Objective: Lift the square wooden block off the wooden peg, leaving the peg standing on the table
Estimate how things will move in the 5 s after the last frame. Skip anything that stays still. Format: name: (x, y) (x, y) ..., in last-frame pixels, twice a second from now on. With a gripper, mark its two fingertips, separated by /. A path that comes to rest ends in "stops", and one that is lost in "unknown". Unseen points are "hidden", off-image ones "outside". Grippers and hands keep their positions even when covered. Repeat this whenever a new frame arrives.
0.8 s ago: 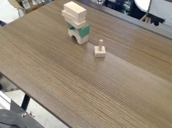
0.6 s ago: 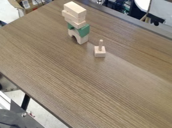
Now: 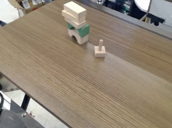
square wooden block with hole: (100, 52) (100, 52) (100, 52) (100, 52) (100, 52) (100, 52) (100, 52) (102, 52) (104, 52) (104, 52) (107, 42)
wooden peg: (101, 47) (101, 47) (101, 47) (101, 47) (101, 47) (101, 47) (101, 47) (103, 48) (105, 48) stops
black robot gripper: outside (93, 20)/(116, 25) (92, 33)/(114, 37) (90, 38)/(111, 41) (91, 41)/(112, 43) (92, 43)/(112, 46) (94, 46)/(113, 48) (95, 49)/(112, 51) (97, 53)/(112, 54) (96, 53)/(110, 55) (99, 45)/(114, 45)

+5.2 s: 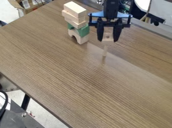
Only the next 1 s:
square wooden block with hole: (108, 38) (110, 28) (122, 35)
black robot gripper: (100, 41)/(115, 42) (102, 31)/(118, 32) (115, 36)/(128, 39)

